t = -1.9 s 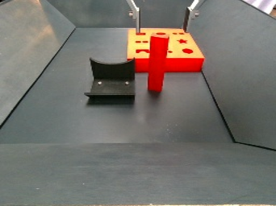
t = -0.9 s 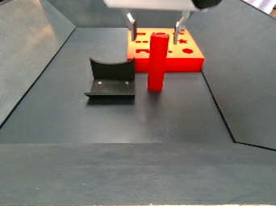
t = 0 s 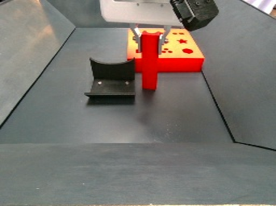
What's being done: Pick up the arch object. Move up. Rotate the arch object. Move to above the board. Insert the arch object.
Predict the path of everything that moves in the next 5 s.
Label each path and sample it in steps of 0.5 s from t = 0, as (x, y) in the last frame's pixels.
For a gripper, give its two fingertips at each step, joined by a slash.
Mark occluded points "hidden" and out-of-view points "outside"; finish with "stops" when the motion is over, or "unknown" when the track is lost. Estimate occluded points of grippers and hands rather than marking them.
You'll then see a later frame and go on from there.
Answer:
red arch peg: (150, 60) (149, 59) (149, 49) (156, 33) (181, 15) (179, 17) stops
gripper: (142, 51)/(157, 52) (141, 49)/(156, 50) (141, 39)/(157, 41) (148, 22)/(165, 23) outside outside outside outside outside outside outside

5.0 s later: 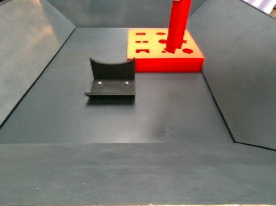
red arch peg: (178, 19) (178, 18) (179, 18) (177, 29) (175, 40) (172, 53) (171, 58) stops
gripper: outside outside outside outside (184, 27)/(168, 28) (185, 49)/(158, 49) (191, 33)/(156, 32) (195, 19)/(159, 19) (192, 17)/(162, 22) (187, 16)/(167, 24) (181, 14)/(174, 26)

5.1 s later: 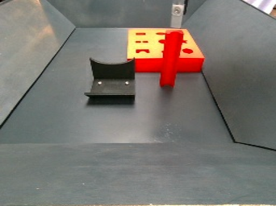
red arch peg: (171, 58) (171, 58) (171, 58) (171, 58) (171, 58) (171, 58) (171, 58) (171, 58) (176, 49) (183, 32) (190, 12)
gripper: (180, 14)/(175, 26) (174, 14)/(183, 26) (168, 14)/(189, 26) (164, 15)/(194, 25) (160, 17)/(197, 23) (159, 19)/(197, 21) (160, 23)/(197, 23) (158, 45)/(191, 45) (168, 45)/(183, 45) (176, 21)/(192, 21) outside

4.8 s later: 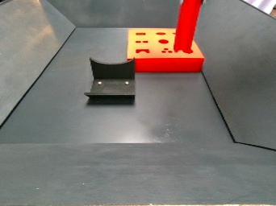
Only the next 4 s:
red arch peg: (188, 20) (194, 1) (182, 0) (173, 0) hidden hidden (144, 15) (144, 20) (145, 27)
gripper: (182, 4)/(199, 4) outside outside outside outside outside (138, 2)/(152, 2) (138, 9)/(152, 9) (137, 15)/(151, 15)

